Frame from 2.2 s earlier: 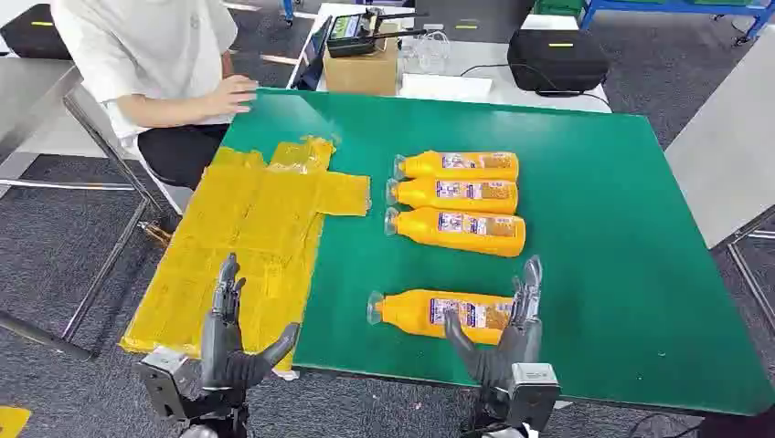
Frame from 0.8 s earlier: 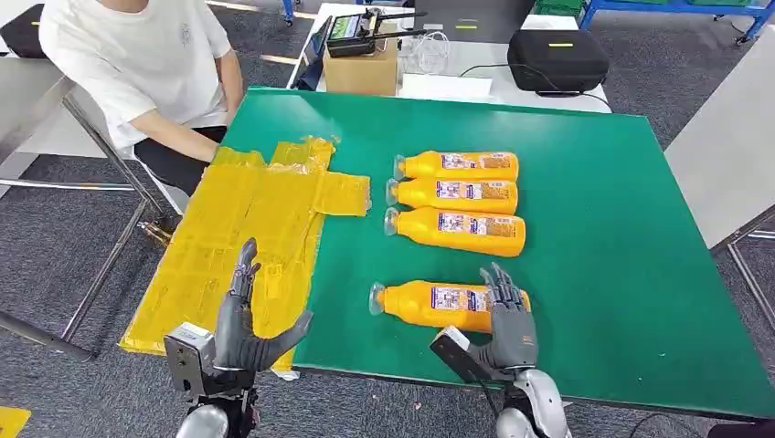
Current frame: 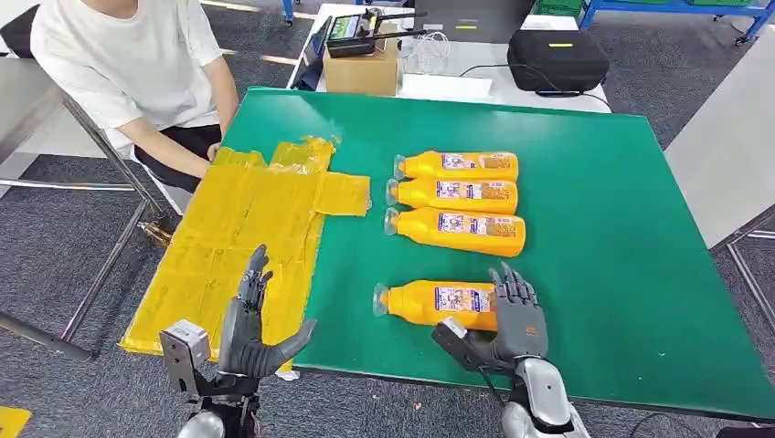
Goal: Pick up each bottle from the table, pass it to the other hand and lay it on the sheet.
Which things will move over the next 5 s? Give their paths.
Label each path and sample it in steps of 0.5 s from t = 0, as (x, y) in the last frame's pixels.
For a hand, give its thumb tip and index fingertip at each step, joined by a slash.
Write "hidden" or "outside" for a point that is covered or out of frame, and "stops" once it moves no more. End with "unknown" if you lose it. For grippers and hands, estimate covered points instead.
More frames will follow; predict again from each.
orange detergent bottle: (454, 305) (456, 283) (453, 263) (436, 253) (404, 242) (347, 242) (311, 270) (299, 272) (292, 268) (282, 263) (262, 257)
left robot hand: (314, 321)/(263, 246) (319, 319)/(277, 243) (323, 315)/(285, 238) (337, 320)/(301, 242) (352, 328)/(319, 247) (356, 320)/(325, 235) (352, 302)/(318, 223) (348, 295)/(325, 235) (341, 289)/(319, 239) (304, 282)/(291, 237) (268, 278)/(263, 232)
right robot hand: (454, 327)/(492, 269) (459, 308)/(489, 259) (464, 290)/(487, 252) (448, 291)/(470, 248) (416, 298)/(437, 243) (370, 298)/(384, 239) (353, 322)/(340, 255) (342, 324)/(327, 255) (319, 330)/(334, 248) (355, 325)/(368, 231) (389, 320)/(392, 219)

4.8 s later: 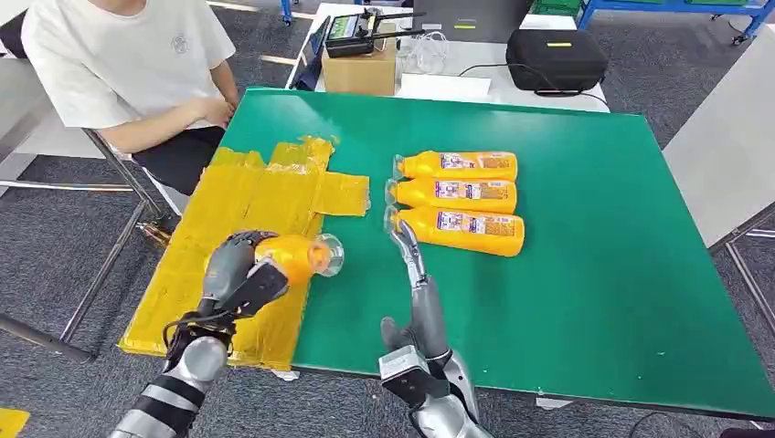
orange detergent bottle: (275, 259) (243, 254) (252, 260) (257, 266) (253, 234) (249, 180) (254, 174) stops
orange detergent bottle: (457, 230) (457, 230) (457, 265) (453, 312) (453, 312) (453, 312) (450, 307) (437, 285) (433, 271) (424, 265) (387, 250)
left robot hand: (279, 278)/(271, 235) (252, 278)/(251, 229) (269, 289)/(279, 224) (257, 265)/(229, 196) (205, 239)/(113, 164) (182, 259)/(74, 182) (188, 268)/(82, 187) (224, 246)/(137, 157) (244, 236)/(169, 147) (262, 245)/(195, 159) (317, 293)/(286, 216)
right robot hand: (386, 321)/(392, 219) (394, 318)/(391, 218) (400, 316)/(398, 225) (390, 329)/(403, 245) (402, 346)/(424, 274) (455, 349)/(461, 282) (484, 340)/(489, 272) (458, 311)/(466, 248) (441, 295)/(438, 248) (432, 295)/(432, 249) (392, 296)/(410, 240)
human hand (seated person's right) on the left: (225, 103)/(232, 114) (312, 109)/(326, 121) (421, 235)/(442, 248) (358, 270)/(362, 296) (259, 209)/(270, 233) (226, 131)/(232, 151) (216, 84)/(223, 97) (230, 111)/(236, 117) stops

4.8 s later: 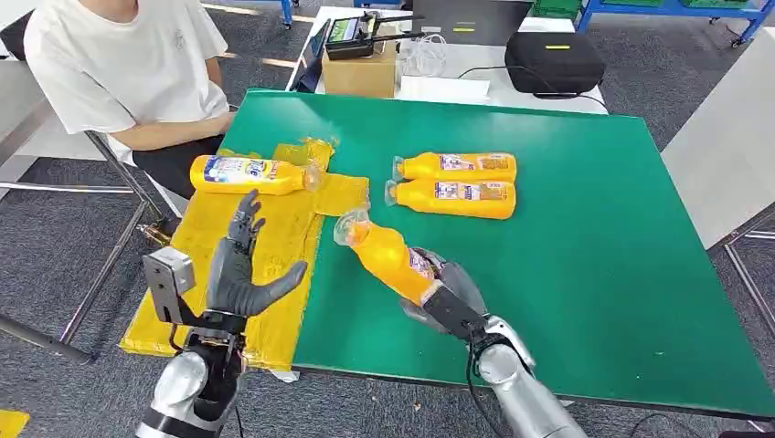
orange detergent bottle: (395, 259) (377, 236) (326, 268) (306, 278) (308, 273) (284, 241) (256, 216) (254, 221) (263, 236) (272, 252) (251, 232)
orange detergent bottle: (453, 197) (454, 196) (454, 196) (454, 196) (454, 196) (454, 196) (454, 196) (450, 221) (444, 262) (437, 303) (435, 318)
left robot hand: (303, 264)/(256, 191) (339, 338)/(332, 253) (337, 319)/(315, 231) (332, 302)/(311, 233) (330, 292)/(310, 237) (310, 261)/(267, 217) (279, 241)/(260, 193) (267, 240)/(259, 181) (265, 238)/(235, 174) (263, 236)/(211, 167) (238, 247)/(166, 173)
right robot hand: (403, 304)/(414, 249) (375, 284)/(404, 226) (359, 312)/(347, 246) (344, 325)/(325, 248) (327, 323)/(331, 237) (339, 329)/(357, 231) (379, 325)/(402, 221) (390, 324)/(416, 225) (378, 330)/(406, 241) (367, 337)/(396, 256) (398, 353)/(414, 281)
human hand (seated person's right) on the left: (230, 113)/(235, 119) (230, 111)/(235, 117) (227, 120)/(230, 128) (225, 123)/(228, 132) (227, 120)/(229, 128) (232, 106)/(236, 115) (295, 106)/(306, 116) (328, 134)/(341, 147) (317, 174)/(326, 191) (306, 214)/(311, 235) (262, 207)/(260, 228)

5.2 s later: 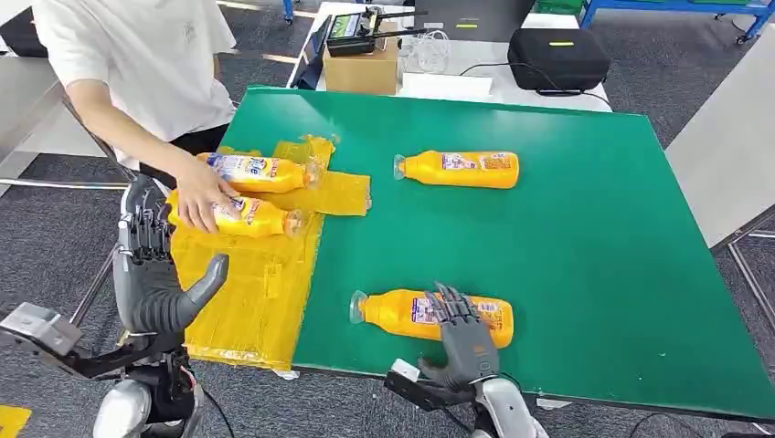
orange detergent bottle: (234, 214) (245, 203) stops
orange detergent bottle: (435, 317) (435, 317) (432, 313) (419, 277) (417, 261) (391, 254) (366, 247) (340, 240) (324, 261) (308, 282) (301, 283)
left robot hand: (223, 255)/(143, 178) (218, 267)/(130, 188) (220, 263)/(136, 185) (243, 249)/(177, 174) (262, 248)/(211, 163) (290, 280)/(249, 192) (319, 312)/(288, 221) (348, 344)/(327, 250) (340, 329)/(323, 249) (332, 315)/(318, 248) (327, 303)/(312, 246)
right robot hand: (421, 362)/(429, 294) (444, 353)/(447, 286) (453, 346)/(471, 278) (443, 315)/(453, 253) (440, 296)/(446, 254) (413, 300)/(424, 250) (385, 304)/(402, 245) (358, 309)/(380, 241) (346, 331)/(366, 251) (334, 354)/(352, 262) (380, 338)/(391, 259)
human hand (seated person's right) on the left: (236, 192)/(230, 212) (240, 152)/(236, 180) (206, 115)/(211, 123) (222, 134)/(218, 149) stops

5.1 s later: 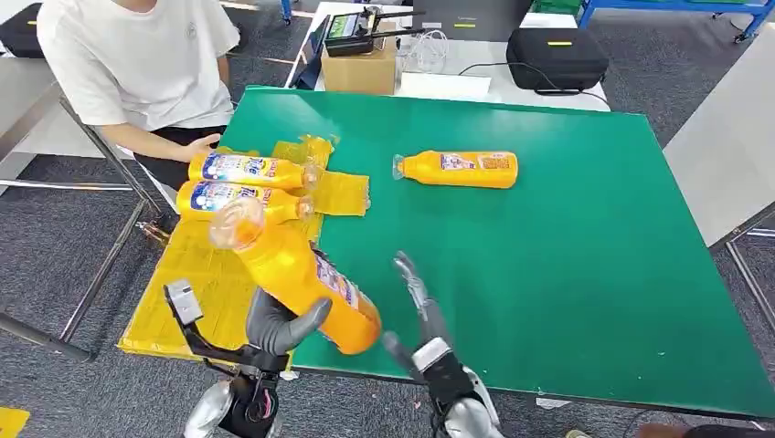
orange detergent bottle: (300, 282) (287, 282) (259, 277) (245, 261) (244, 258) (237, 248) (230, 238) (226, 234) stops
orange detergent bottle: (458, 168) (458, 168) (459, 178) (455, 233) (443, 303) (443, 300) (442, 297) (438, 288) (429, 282) (414, 280) (453, 227)
left robot hand: (327, 301)/(311, 246) (300, 312)/(291, 252) (268, 307)/(272, 247) (264, 286)/(260, 226) (272, 284)/(250, 217) (262, 273)/(224, 204) (253, 262)/(198, 191) (272, 262)/(218, 195) (303, 263)/(261, 190) (303, 273)/(261, 199) (313, 311)/(274, 241)
right robot hand: (387, 335)/(398, 258) (458, 338)/(463, 267) (468, 336)/(471, 266) (457, 337)/(461, 265) (454, 335)/(460, 262) (456, 332)/(469, 261) (459, 328)/(479, 260) (462, 312)/(482, 252) (464, 299)/(469, 252) (448, 309)/(458, 257) (461, 279)/(500, 230)
human hand (seated person's right) on the left: (219, 136)/(214, 151) (221, 81)/(229, 92) (355, 109)/(368, 123) (428, 214)/(431, 232) (394, 276)/(382, 297) (307, 250)/(292, 274) (220, 225)/(203, 251) (197, 114)/(205, 127) outside (228, 150)/(224, 160) outside
human hand (bystander's) on the right: outside (753, 339)/(716, 345) (719, 301)/(670, 303) (739, 284)/(701, 288) outside outside outside outside outside outside outside

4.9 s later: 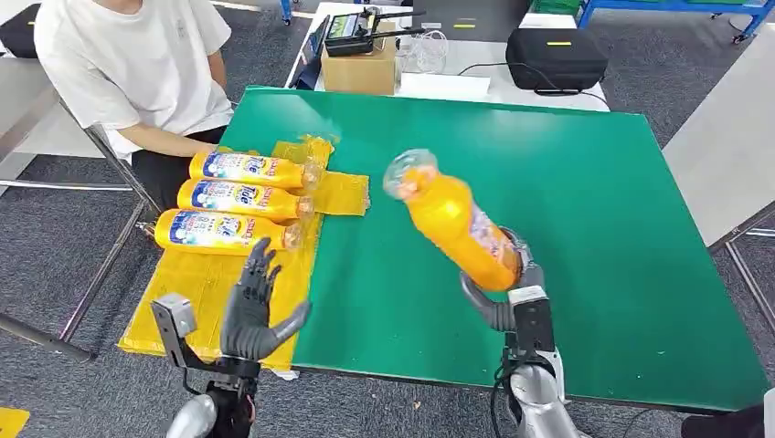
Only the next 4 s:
orange detergent bottle: (457, 225) (411, 251) (321, 311) (326, 304) (323, 287) (309, 265) (284, 249) (261, 275) (285, 277)
left robot hand: (308, 304)/(266, 238) (344, 344)/(317, 251) (359, 341)/(336, 237) (369, 333)/(348, 240) (362, 309)/(351, 256) (335, 287)/(327, 236) (292, 281)/(293, 221) (279, 310)/(277, 248) (298, 309)/(299, 250)
right robot hand: (464, 277)/(504, 230) (434, 299)/(460, 238) (371, 339)/(372, 267) (373, 341)/(371, 269) (363, 341)/(372, 266) (372, 347)/(381, 266) (411, 343)/(411, 272) (440, 348)/(444, 281) (443, 346)/(442, 281)

